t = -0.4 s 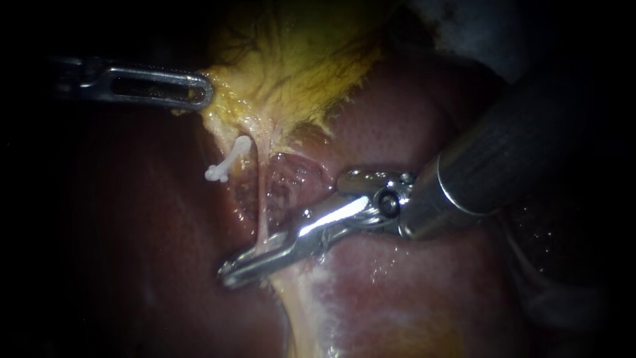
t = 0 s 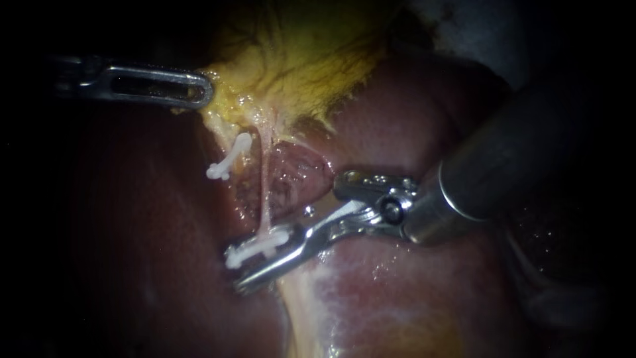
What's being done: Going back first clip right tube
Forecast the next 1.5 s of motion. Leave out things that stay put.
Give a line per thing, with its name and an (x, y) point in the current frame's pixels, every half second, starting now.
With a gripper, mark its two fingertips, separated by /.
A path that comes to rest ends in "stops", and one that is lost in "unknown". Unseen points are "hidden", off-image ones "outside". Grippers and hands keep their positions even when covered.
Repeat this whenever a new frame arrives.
white surgical clip: (256, 248) (281, 236) (284, 237) (286, 237)
left gripper: (212, 87)/(210, 93) (209, 87)/(207, 93) (217, 89)/(215, 96) (224, 92)/(222, 99)
right gripper: (228, 249)/(237, 288) (272, 202)/(272, 266) (322, 189)/(321, 256) (371, 175)/(370, 245)

